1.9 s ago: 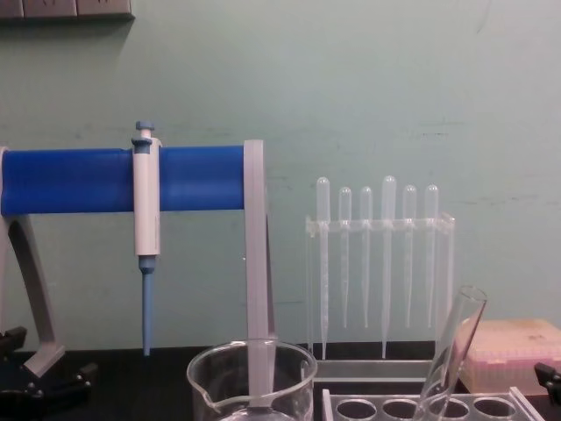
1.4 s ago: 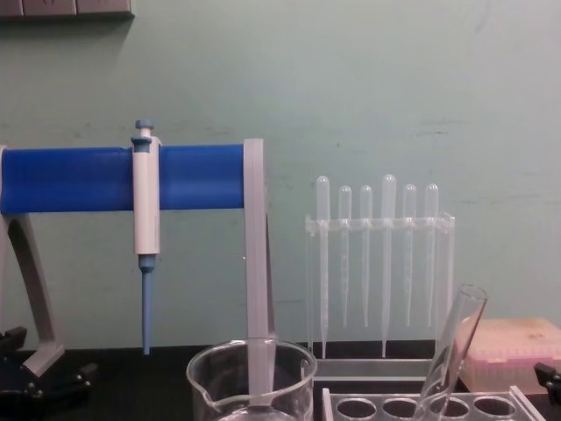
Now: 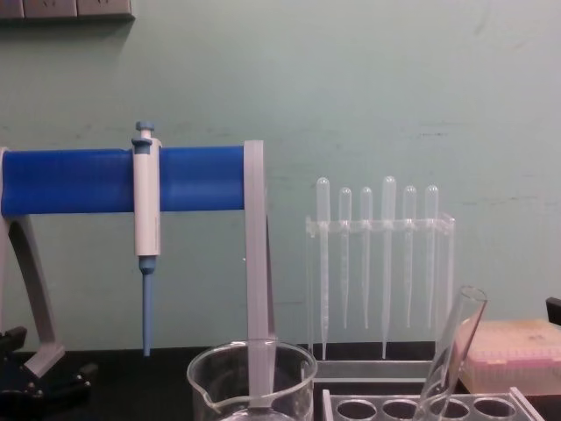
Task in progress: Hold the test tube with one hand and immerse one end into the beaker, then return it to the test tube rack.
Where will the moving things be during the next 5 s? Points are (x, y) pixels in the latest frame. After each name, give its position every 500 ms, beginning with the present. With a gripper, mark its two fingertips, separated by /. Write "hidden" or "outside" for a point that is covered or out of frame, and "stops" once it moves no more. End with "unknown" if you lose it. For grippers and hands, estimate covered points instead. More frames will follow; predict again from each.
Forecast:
glass test tube: (443, 377) (443, 377) (443, 377) (443, 377) (443, 377) (443, 377) (443, 377) (444, 375) (442, 366) (427, 318) (421, 277)
robot's right gripper: (556, 311)/outside outside (523, 404)/(532, 341) (472, 378)/(486, 331) (443, 369)/(456, 323) (438, 372)/(449, 325) (438, 360)/(446, 333) (445, 351)/(448, 339) (444, 338)/(446, 326) (427, 268)/(427, 257) (420, 193)/(420, 186)

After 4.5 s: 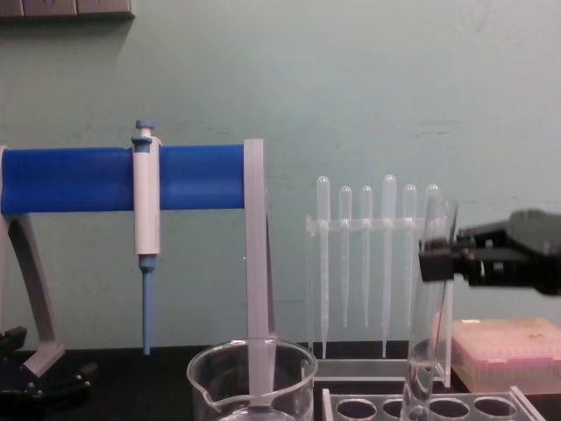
glass test tube: (427, 318) (421, 277) (417, 245) stops
robot's right gripper: (427, 268)/(427, 257) (420, 193)/(420, 186) (417, 185)/(417, 178) stops

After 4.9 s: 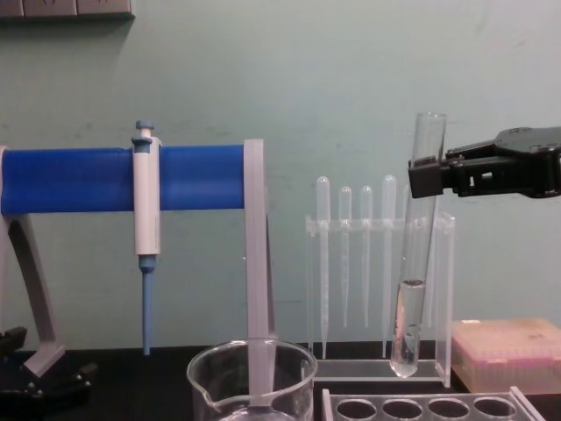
glass test tube: (418, 245) (418, 245) (418, 245) (407, 231) (359, 199) (293, 217) (264, 283) (264, 325) (265, 356) (270, 367) (269, 367)
robot's right gripper: (418, 186)/(418, 178) (418, 186)/(418, 178) (418, 186)/(418, 178) (412, 177)/(412, 170) (360, 131)/(361, 125) (285, 150)/(288, 143) (251, 249)/(255, 236) (250, 307)/(254, 292) (258, 325)/(263, 309) (262, 340)/(266, 324) (260, 339)/(265, 323)

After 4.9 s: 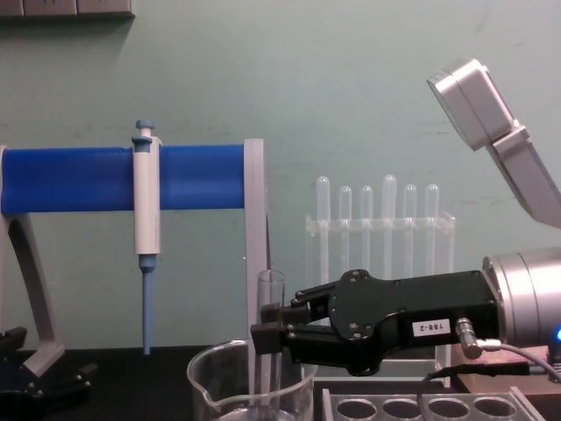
glass test tube: (269, 367) (269, 366) (268, 366) (268, 366) (268, 366) (268, 366) (268, 366) (268, 366) (268, 366) (268, 366) (270, 352)

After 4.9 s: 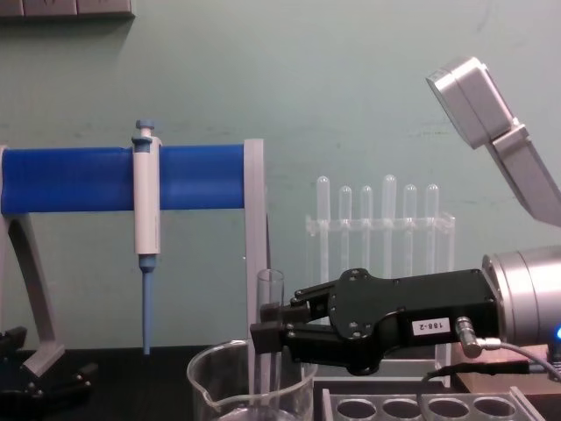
glass test tube: (268, 366) (276, 298) (284, 230) (307, 186) (393, 232) (433, 280) (435, 314) (431, 336) (428, 359) (426, 370) (425, 375)
robot's right gripper: (260, 338)/(265, 322) (257, 320)/(261, 304) (259, 195)/(263, 181) (305, 122)/(308, 111) (404, 172)/(404, 158) (440, 233)/(442, 217) (441, 268)/(443, 253) (435, 293)/(438, 277) (426, 330)/(429, 314) (422, 347)/(426, 330) (422, 352)/(426, 335)

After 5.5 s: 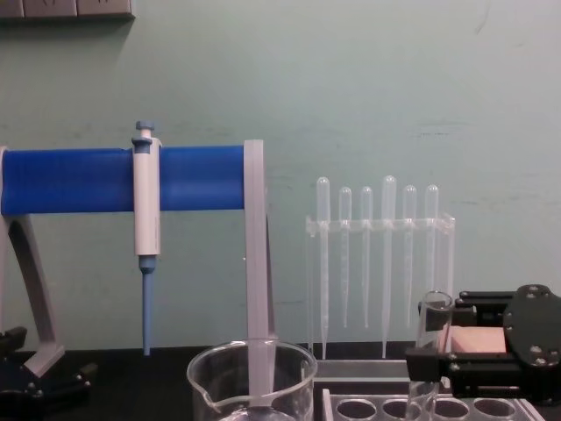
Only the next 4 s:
robot's right gripper: (415, 365)/(425, 321) (405, 295)/(427, 233) (447, 206)/(487, 168) (518, 243)/outside (524, 281)/outside stops

